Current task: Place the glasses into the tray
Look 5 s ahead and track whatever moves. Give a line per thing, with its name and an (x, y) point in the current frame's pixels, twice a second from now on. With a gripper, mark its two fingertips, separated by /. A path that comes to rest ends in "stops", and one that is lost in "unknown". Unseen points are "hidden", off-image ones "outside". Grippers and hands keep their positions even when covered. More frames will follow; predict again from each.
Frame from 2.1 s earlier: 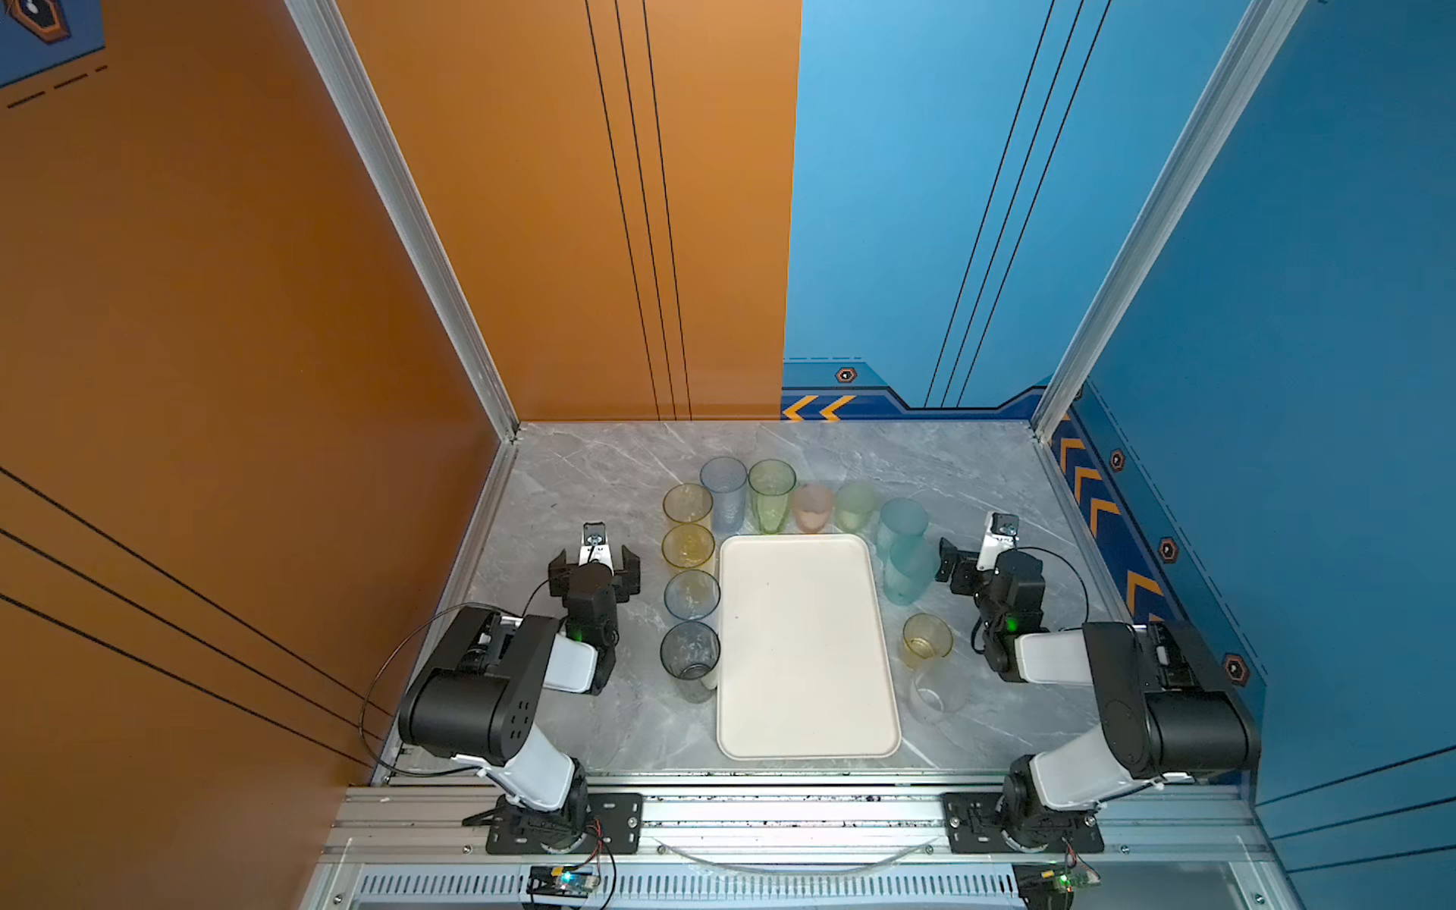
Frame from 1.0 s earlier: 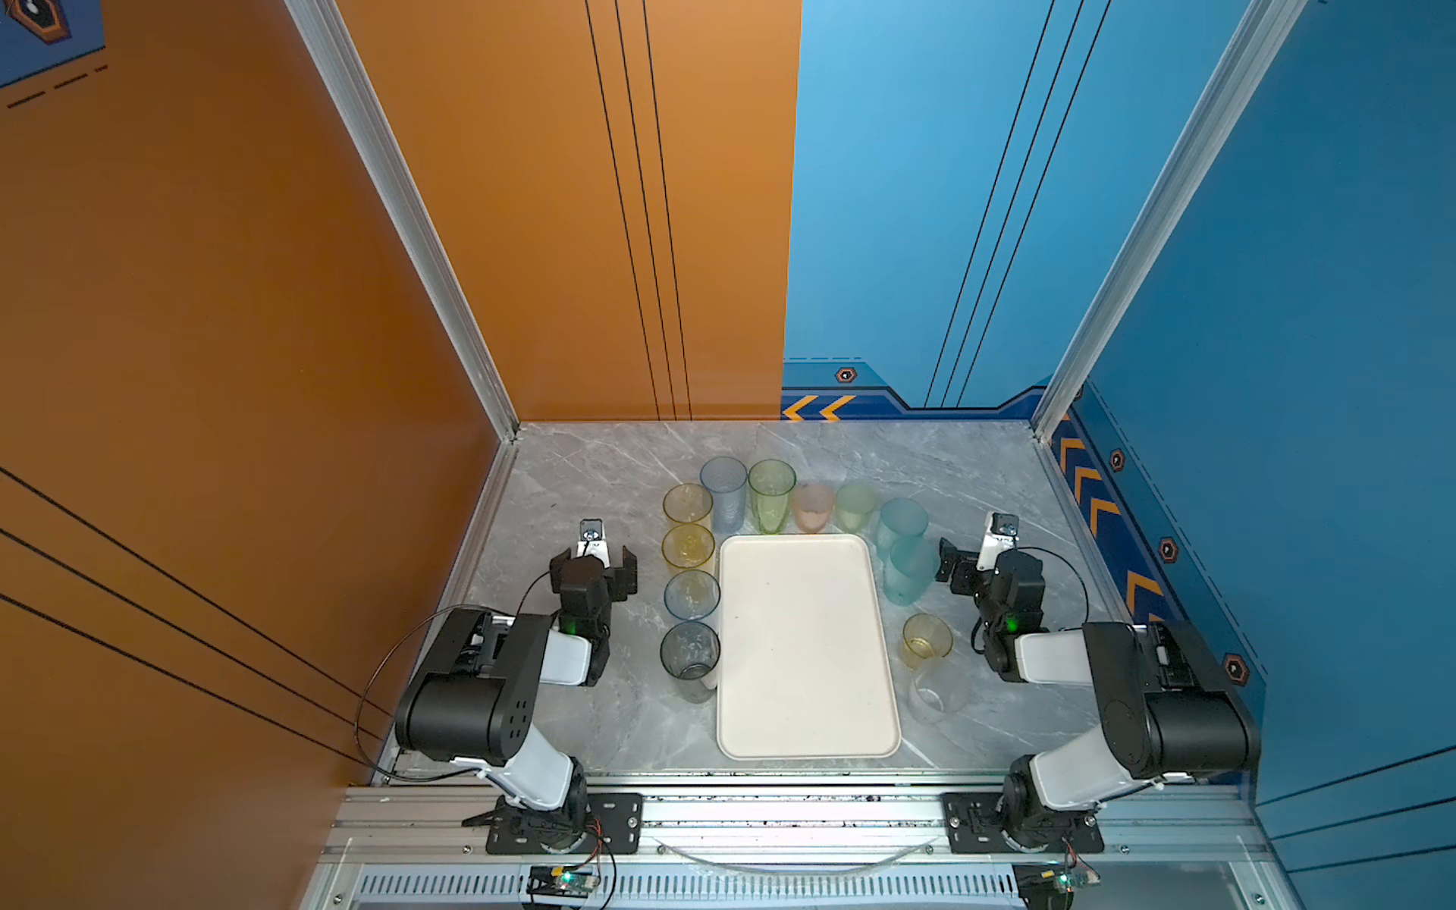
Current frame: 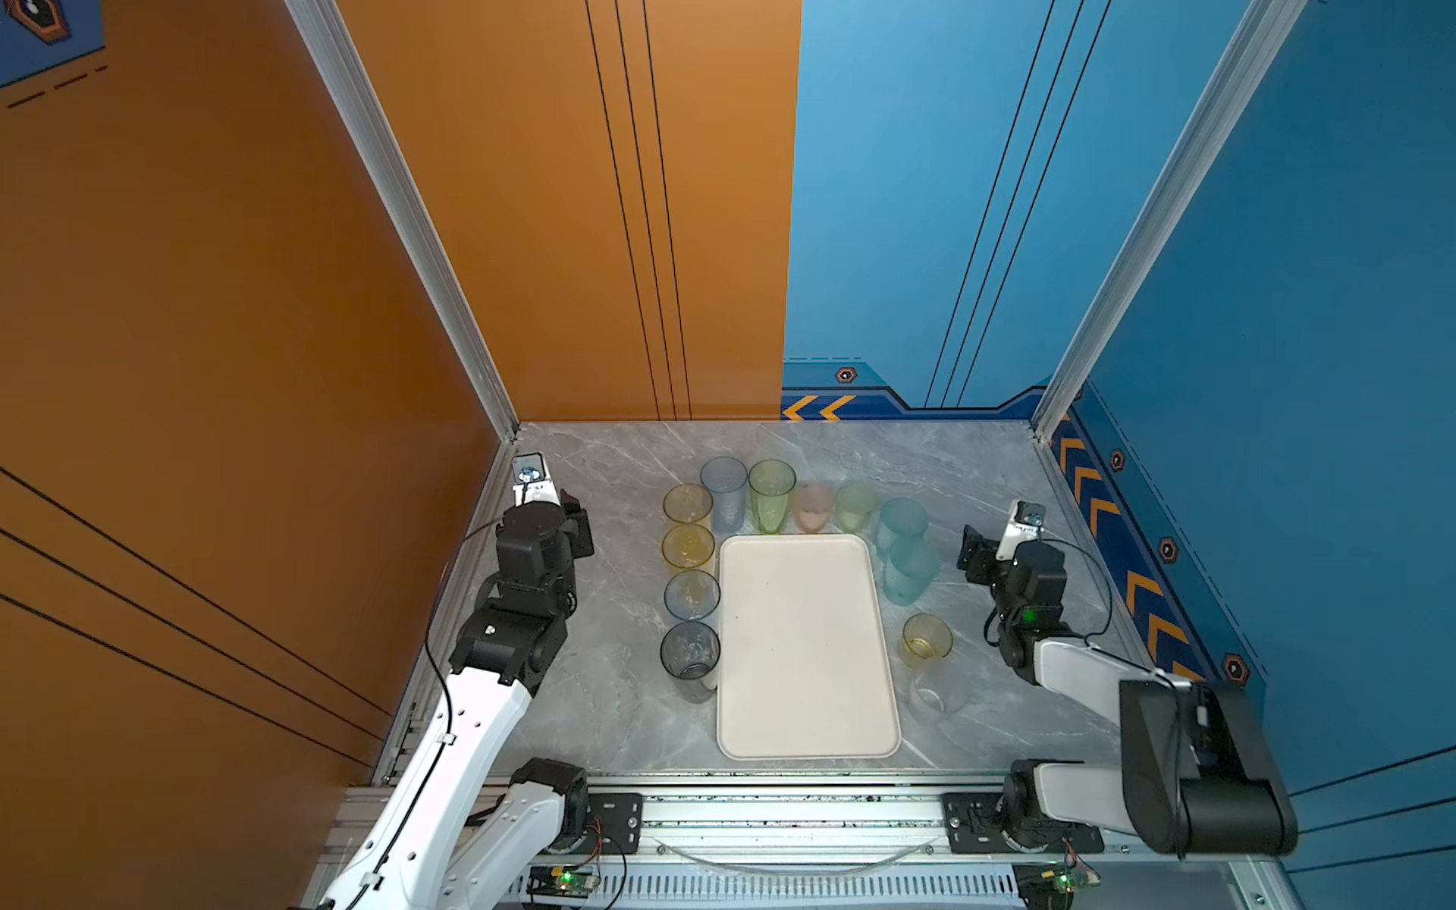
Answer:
small yellow glass: (926, 642) (926, 642) (926, 642) (926, 642) (924, 640) (927, 628) (895, 590) (816, 537) (749, 528) (746, 536) (744, 541)
robot's left gripper: (532, 500)/(564, 494) (588, 477)/(617, 478) (612, 480)/(639, 483) (610, 483)/(637, 485) stops
robot's right gripper: (970, 528)/(1017, 538) (1005, 495)/(1031, 501) (957, 619)/(975, 622) (949, 638)/(963, 642) (945, 635)/(955, 637) (948, 634)/(950, 635) (986, 586)/(989, 586) (850, 519)/(852, 519) (771, 516)/(773, 516) (766, 526)/(768, 526) (764, 529)/(765, 529)

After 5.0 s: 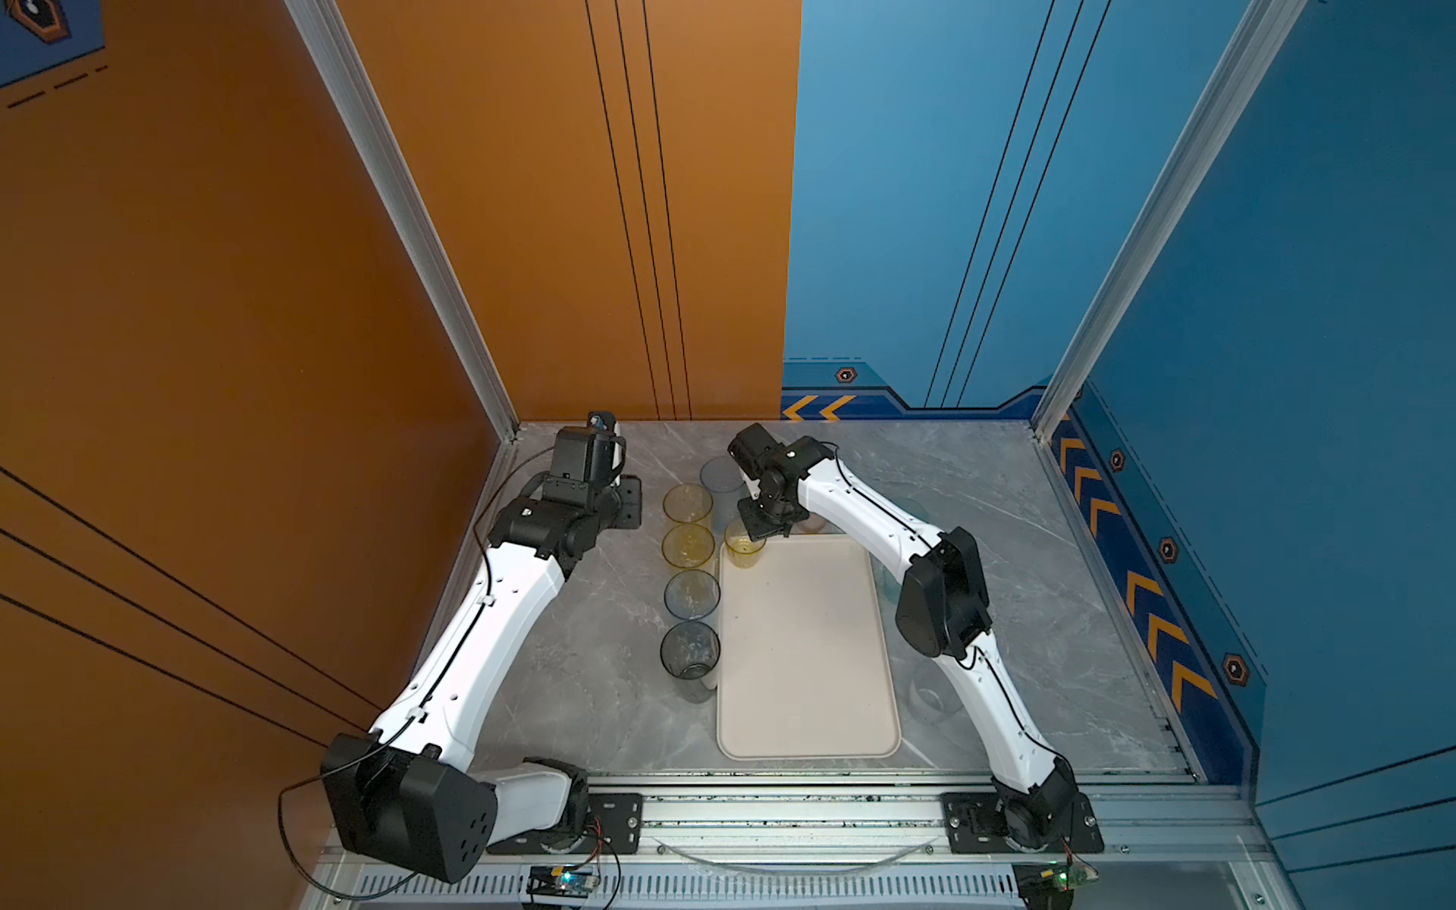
small green glass: hidden hidden (855, 505) (855, 505) (855, 505) (855, 505) (855, 505) (855, 505) (856, 502) (860, 485) (865, 443)
robot's right gripper: (764, 529)/(765, 529) (759, 530)/(769, 527) (757, 513)/(769, 510) (857, 448)/(871, 447) (873, 483)/(885, 483) (873, 490)/(885, 490) (869, 489)/(882, 489) (868, 495)/(878, 494) (873, 492)/(875, 492) (879, 478)/(881, 478) (893, 431)/(895, 430)

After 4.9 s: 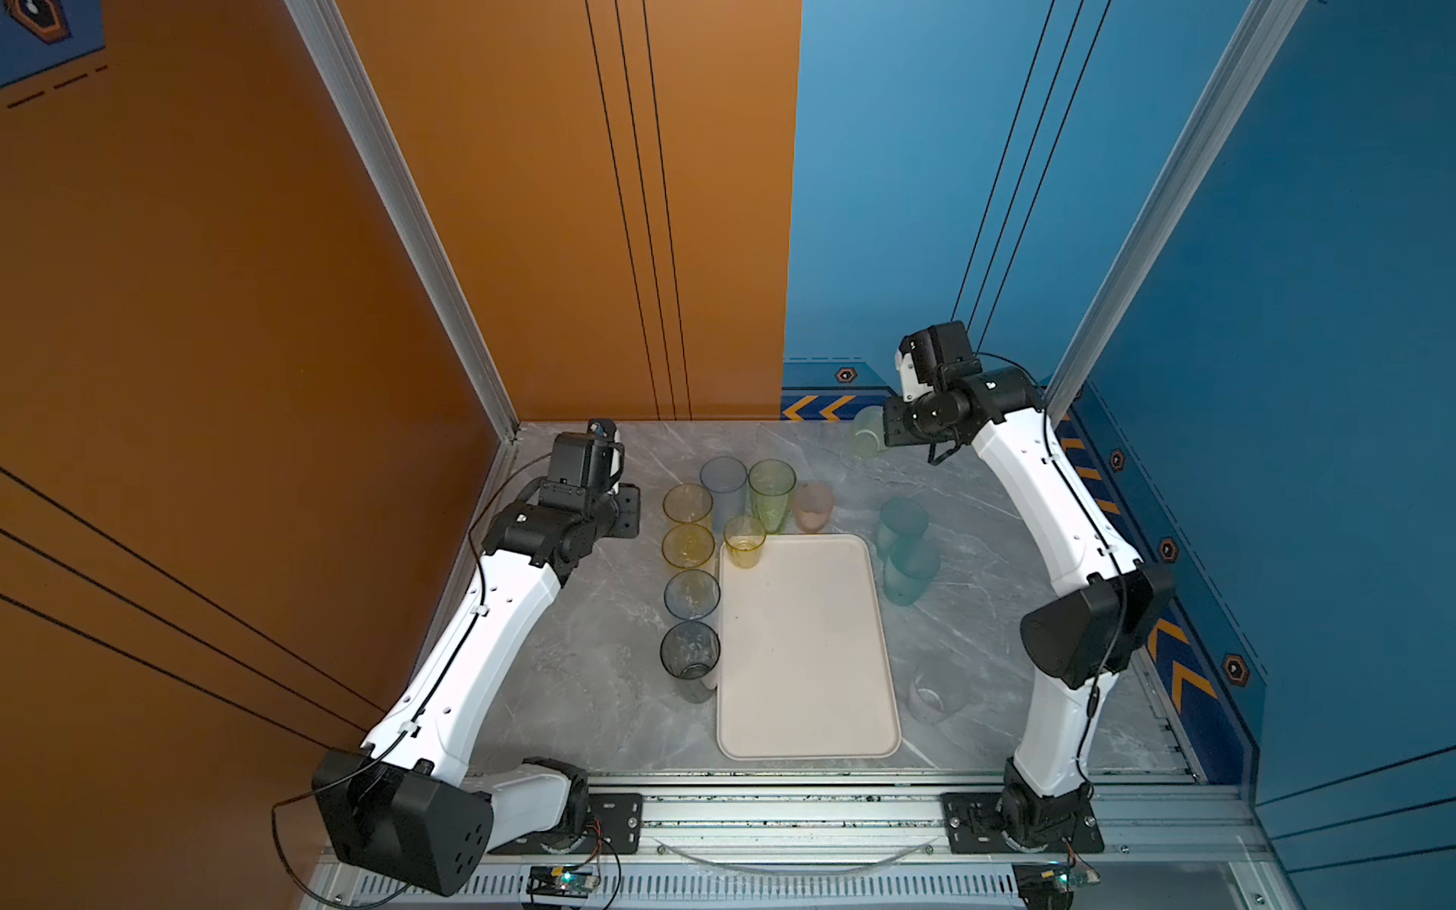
small green glass: (871, 430) (821, 528) (803, 544) stops
robot's left gripper: (606, 500)/(630, 501) (631, 496)/(655, 499) (637, 495)/(661, 498) (637, 496)/(661, 500) (637, 497)/(661, 500) (636, 497)/(660, 501) (636, 497)/(660, 501) (643, 498)/(663, 502) (680, 509)/(700, 514) stops
robot's right gripper: (896, 427)/(898, 427) (846, 517)/(848, 516) (821, 542)/(822, 542) (813, 537)/(814, 536) (812, 533)/(814, 533) (815, 534)/(816, 533) (811, 535)/(820, 532) (815, 514)/(827, 511) (838, 474)/(851, 473) (832, 488)/(844, 487) (829, 492)/(841, 490)

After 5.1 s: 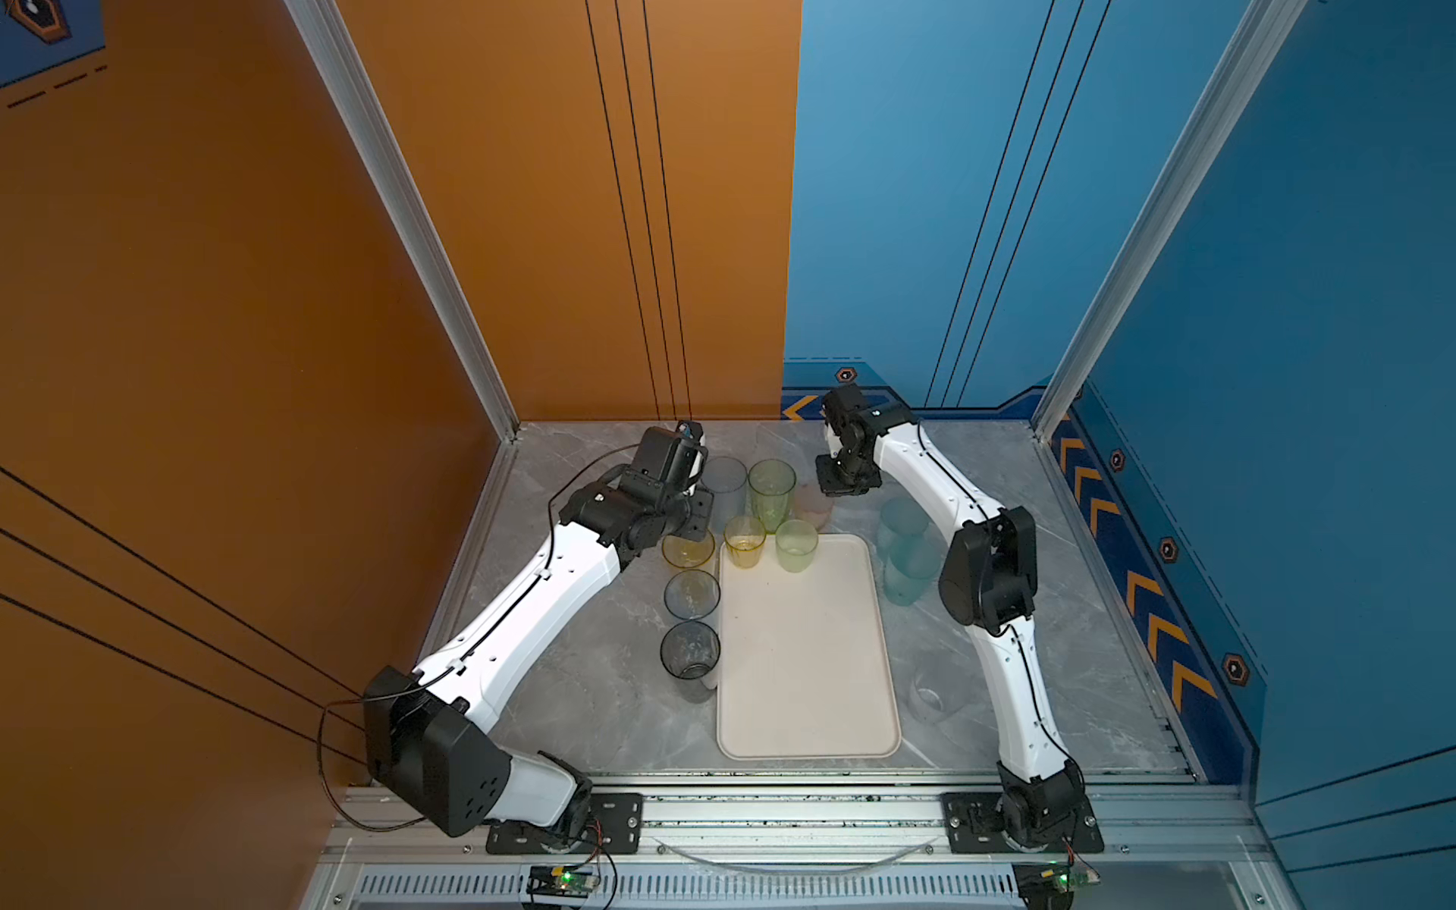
small pink glass: (812, 505) (812, 505) (813, 505) (820, 507) (842, 513) (845, 534) stops
robot's right gripper: (829, 492)/(841, 491) (828, 495)/(836, 494) (832, 494)/(834, 494) (842, 490)/(844, 490) (868, 490)/(870, 490) (866, 527)/(868, 527) (861, 526)/(863, 526) (864, 531)/(866, 531) (860, 533)/(870, 532) (859, 533)/(870, 532) (858, 513)/(871, 512)

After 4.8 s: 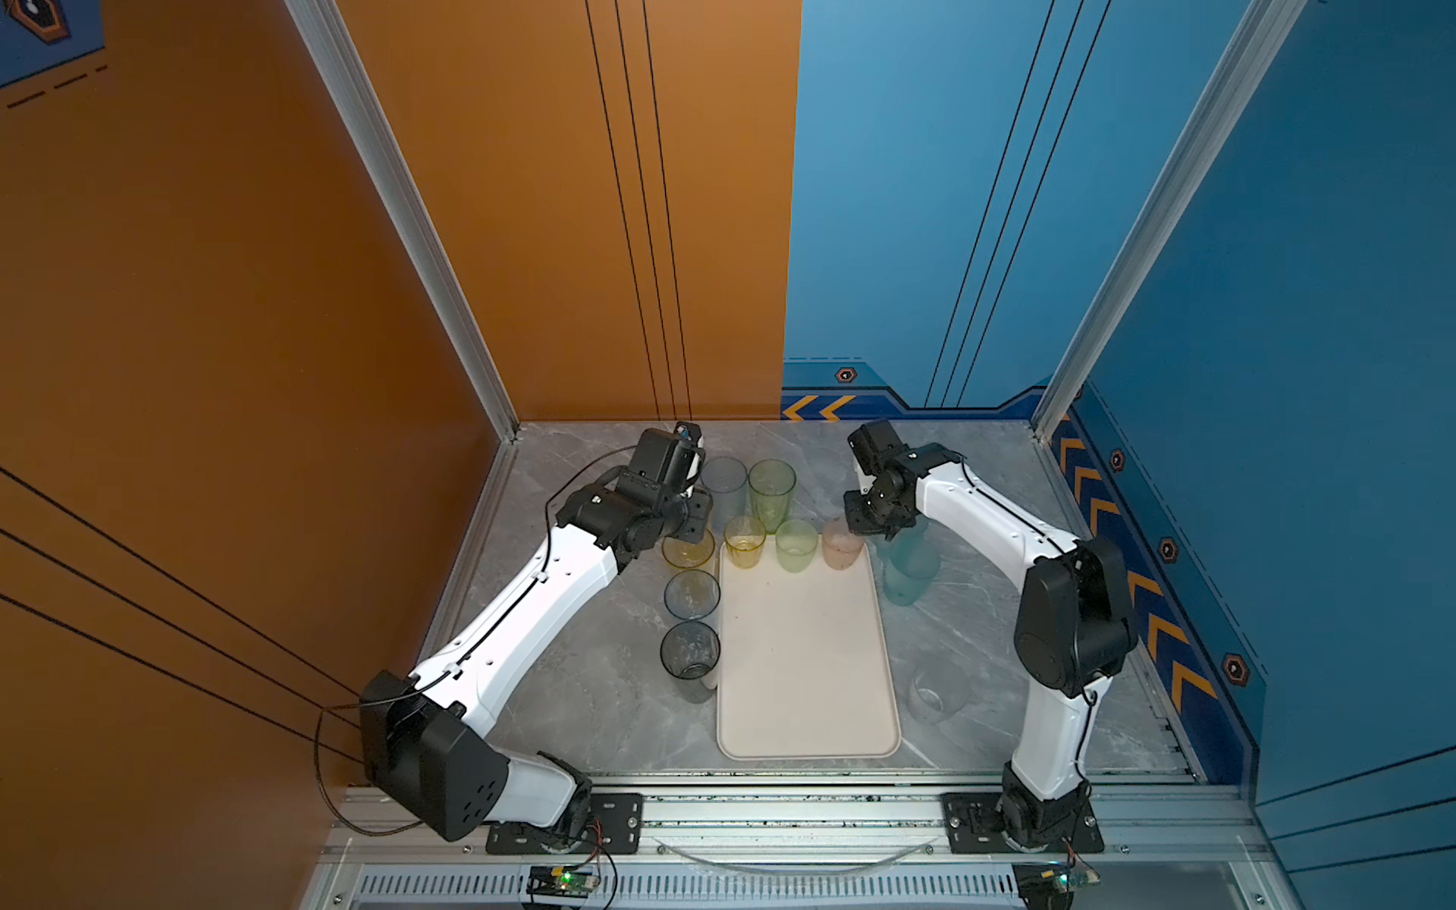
small clear glass: (937, 689) (937, 689) (937, 689) (937, 689) (937, 689) (937, 689) (937, 689) (930, 684) (845, 622) (777, 587) (758, 585)
robot's left gripper: (679, 502)/(699, 507) (709, 516)/(725, 522) (843, 594)/(851, 602) (920, 649)/(929, 657) (919, 655)/(929, 665) (913, 658)/(927, 671) (917, 663)/(922, 667) (914, 662)/(915, 663) (839, 572)/(841, 573) (747, 569)/(748, 570) (744, 561)/(745, 562)
robot's right gripper: (858, 526)/(870, 525) (886, 500)/(902, 500) (975, 562)/(998, 568) (979, 564)/(1001, 573) (992, 562)/(1013, 571) (992, 560)/(1014, 570) (992, 561)/(1013, 569) (993, 561)/(1014, 570) (992, 561)/(1013, 570) (966, 556)/(987, 562) (953, 556)/(975, 561)

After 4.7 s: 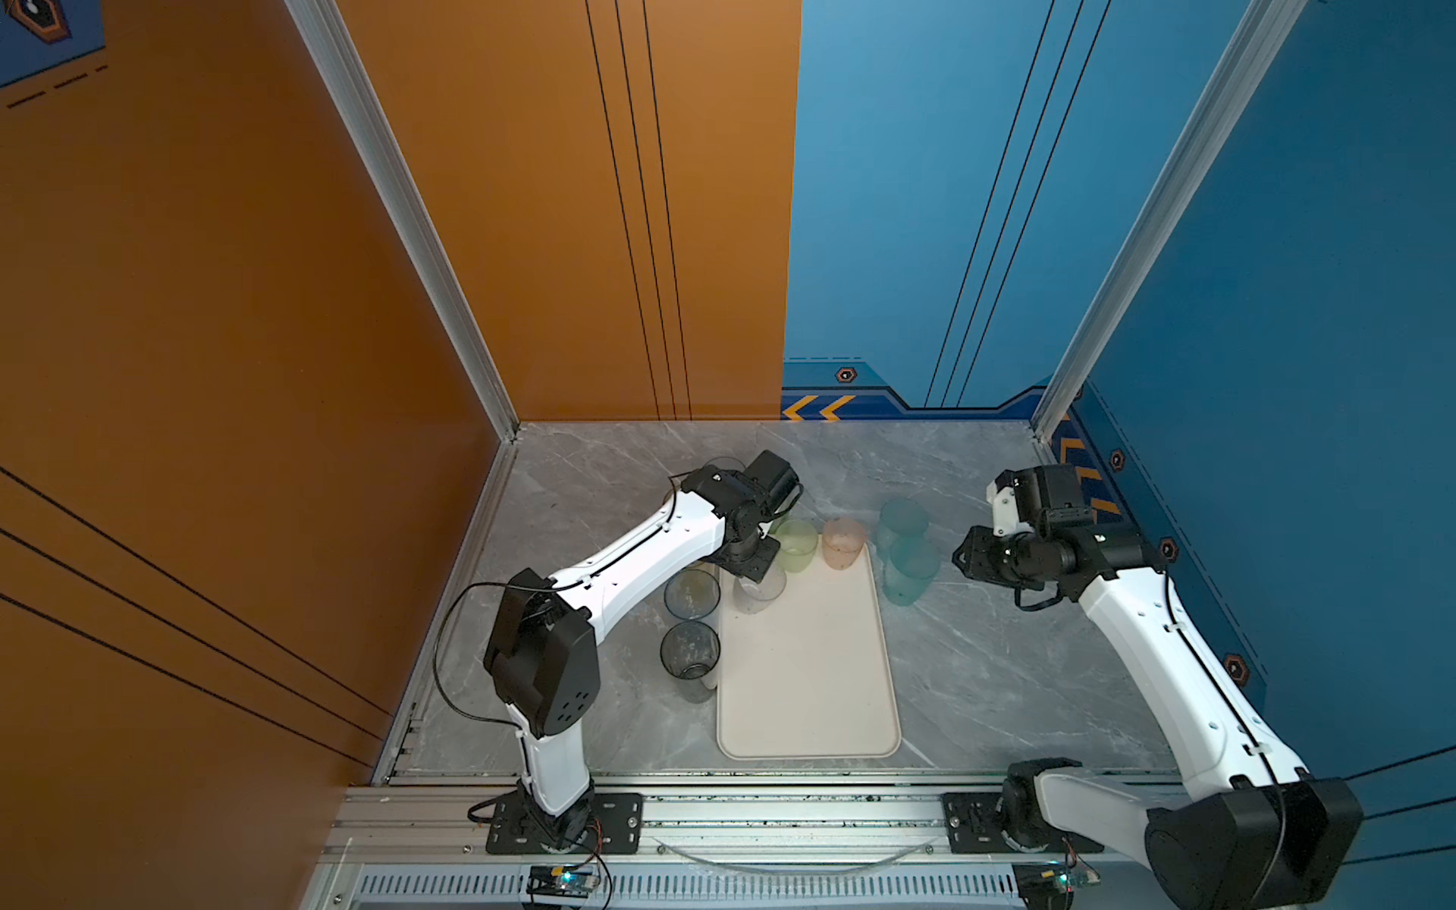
robot's left gripper: (744, 564)/(745, 565) (741, 559)/(742, 560) (735, 563)/(736, 564) (730, 565)/(735, 567) (726, 560)/(733, 563) (757, 538)/(763, 542) (781, 528)/(787, 532) (699, 510)/(708, 513) (680, 513)/(689, 515) stops
robot's right gripper: (956, 558)/(978, 564) (954, 556)/(976, 561) (947, 554)/(969, 558) (943, 550)/(966, 554) (941, 550)/(965, 554) (943, 551)/(966, 555) (945, 555)/(966, 559) (938, 561)/(959, 565) (934, 562)/(951, 565) (932, 556)/(942, 557) (932, 556)/(938, 557)

